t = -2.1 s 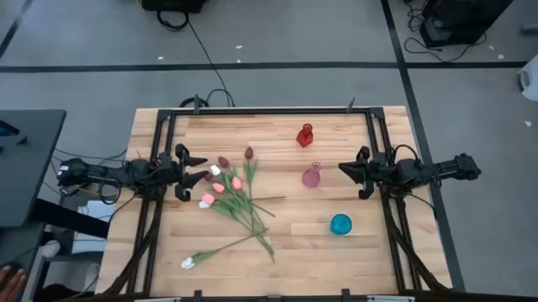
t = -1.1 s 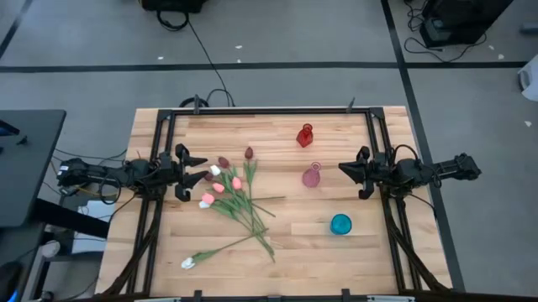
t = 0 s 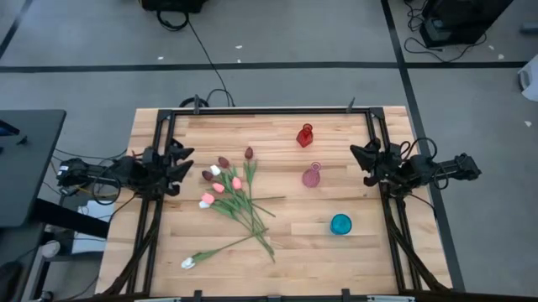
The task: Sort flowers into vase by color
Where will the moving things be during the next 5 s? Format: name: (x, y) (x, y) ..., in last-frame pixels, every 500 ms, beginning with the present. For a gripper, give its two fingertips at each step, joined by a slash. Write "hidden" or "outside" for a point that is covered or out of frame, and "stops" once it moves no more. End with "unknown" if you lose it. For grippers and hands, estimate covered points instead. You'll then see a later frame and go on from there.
white tulip: (237, 202) (237, 202) (237, 202) (237, 202) (237, 202) (237, 202) (237, 202) (238, 192) (239, 167) (241, 142) (246, 129)
white tulip: (237, 196) (237, 196) (237, 196) (237, 196) (237, 196) (237, 196) (237, 196) (240, 192) (247, 181) (254, 169) (258, 163)
pink tulip: (241, 211) (241, 211) (241, 211) (241, 211) (241, 211) (241, 211) (241, 211) (241, 208) (239, 198) (237, 189) (238, 183)
robot's left gripper: (195, 150)/(194, 162) (194, 150)/(193, 161) (195, 157)/(193, 170) (213, 163)/(212, 173) (214, 173)/(212, 184) (215, 175)/(213, 186) (215, 176)/(213, 187) (215, 176)/(213, 187) (215, 175)/(213, 186) (214, 171)/(211, 182) (223, 162)/(223, 172)
robot's right gripper: (351, 147)/(351, 146) (353, 139)/(354, 138) (347, 141)/(348, 139) (305, 152)/(306, 150) (265, 171)/(267, 166) (257, 209)/(259, 202) (263, 201)/(263, 195) (268, 205)/(269, 201) (272, 197)/(272, 197) (278, 164)/(278, 164) (280, 153)/(280, 152)

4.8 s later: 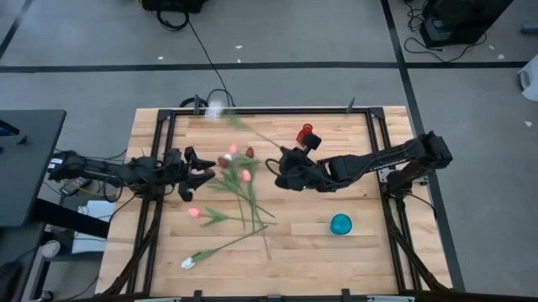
white tulip: (242, 127) (251, 132) (258, 138) (261, 141) (263, 142) (272, 147) (283, 155) (284, 157) (299, 150) (324, 137) (326, 135)
robot's left gripper: (217, 164)/(216, 174) (238, 161)/(238, 172) (265, 159)/(265, 170) (276, 156)/(275, 168) (275, 159)/(275, 159) (276, 168)/(276, 168) (283, 173)/(283, 173) (283, 173)/(283, 173) (282, 166)/(281, 174) (272, 175)/(270, 184) (253, 167)/(252, 177)
robot's right gripper: (282, 148)/(282, 148) (284, 158)/(284, 158) (282, 168)/(282, 167) (277, 169)/(277, 168) (277, 172)/(277, 171) (283, 171)/(287, 163) (277, 168)/(280, 159) (279, 165)/(279, 164) (296, 155)/(296, 155) (319, 143)/(319, 143) (323, 139)/(323, 139)

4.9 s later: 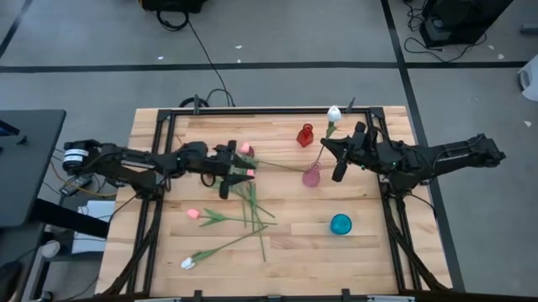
white tulip: (326, 135) (325, 134) (321, 145) (324, 156) stops
pink tulip: (256, 211) (256, 211) (256, 211) (256, 211) (256, 211) (256, 211) (256, 211) (256, 210) (259, 203) (264, 193) (265, 180)
robot's left gripper: (256, 168)/(255, 177) (251, 168)/(250, 177) (251, 170)/(250, 178) (251, 186)/(249, 195) (254, 193)/(251, 201) (258, 192)/(252, 199) (255, 184)/(250, 189) (254, 180)/(248, 184) (248, 179)/(247, 180) (243, 171)/(243, 172) (245, 162)/(245, 163)
robot's right gripper: (322, 140)/(322, 140) (322, 141)/(322, 141) (316, 153)/(317, 150) (326, 167)/(329, 160) (337, 178)/(341, 172) (336, 179)/(340, 173) (325, 190)/(327, 183) (316, 205)/(318, 198) (313, 205)/(316, 198) (304, 210)/(307, 203) (298, 212)/(301, 206)

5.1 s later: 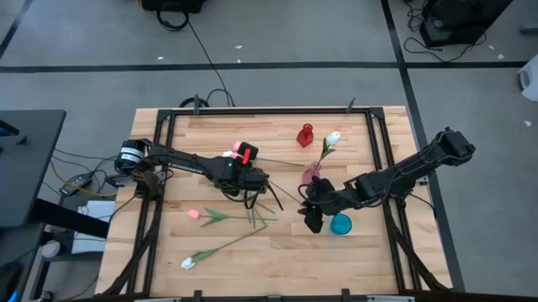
pink tulip: (265, 178) (265, 179) (268, 163) (258, 148) (249, 148) (248, 151) (249, 159) (256, 165) (267, 169) (274, 171) (276, 169)
robot's left gripper: (245, 161)/(245, 162) (247, 162)/(245, 167) (258, 185)/(255, 194) (269, 178)/(268, 189) (271, 166)/(271, 177) (269, 162)/(269, 173) (272, 167)/(272, 167) (277, 177)/(277, 177) (280, 183)/(280, 183) stops
robot's right gripper: (298, 211)/(301, 205) (301, 206)/(301, 205) (303, 192)/(304, 192) (290, 184)/(290, 183) (289, 184)/(289, 183) (288, 183)/(289, 182) (288, 184)/(288, 183) (290, 191)/(294, 181) (279, 184)/(283, 174) (274, 181)/(277, 174) (276, 177)/(276, 177)

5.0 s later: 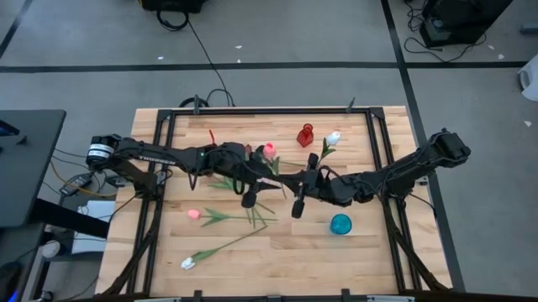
pink tulip: (276, 169) (307, 164) (339, 138) (332, 101) (320, 84) (314, 81) (316, 90) (317, 96) (316, 107) (323, 114) (326, 112)
robot's left gripper: (282, 181)/(280, 187) (267, 175)/(264, 186) (259, 174)/(258, 184) (261, 174)/(259, 184) (261, 171)/(259, 181) (248, 159)/(249, 169) (239, 155)/(241, 165) (241, 162)/(242, 171) (238, 159)/(240, 168) (247, 162)/(248, 171) (256, 160)/(257, 168)
robot's right gripper: (277, 177)/(277, 177) (305, 176)/(305, 176) (333, 150)/(333, 150) (325, 116)/(325, 116) (315, 97)/(315, 97) (309, 92)/(309, 92) (315, 96)/(315, 96) (314, 102)/(314, 102) (307, 115)/(308, 112) (320, 122)/(324, 117) (337, 140)/(342, 137)

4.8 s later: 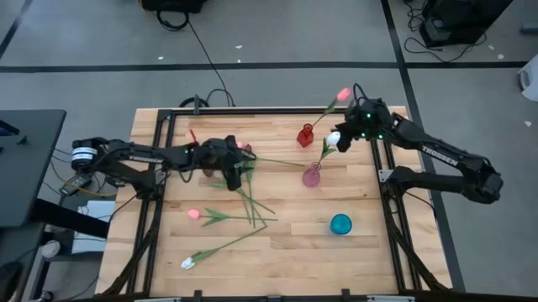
white tulip: (259, 159) (259, 159) (259, 159) (259, 159) (259, 159) (258, 158) (256, 156) (259, 154) (255, 156) (256, 157) (250, 167)
pink tulip: (240, 180) (240, 180) (240, 180) (240, 180) (240, 180) (236, 180) (233, 175) (231, 166) (230, 157) (238, 164) (235, 168)
robot's left gripper: (252, 160)/(254, 168) (259, 160)/(260, 168) (258, 151)/(259, 159) (260, 153)/(261, 161) (260, 157)/(260, 162) (247, 157)/(247, 158) (247, 156)/(247, 158) (256, 151)/(255, 152) (256, 155)/(255, 156) (251, 150)/(251, 151) (246, 163)/(246, 164)
robot's right gripper: (331, 131)/(335, 127) (341, 152)/(346, 149) (332, 166)/(336, 162) (325, 185)/(327, 179) (328, 203)/(329, 196) (315, 212)/(315, 204) (295, 200)/(297, 191) (289, 193)/(291, 185) (288, 196)/(291, 188) (288, 188)/(291, 180) (282, 187)/(285, 179)

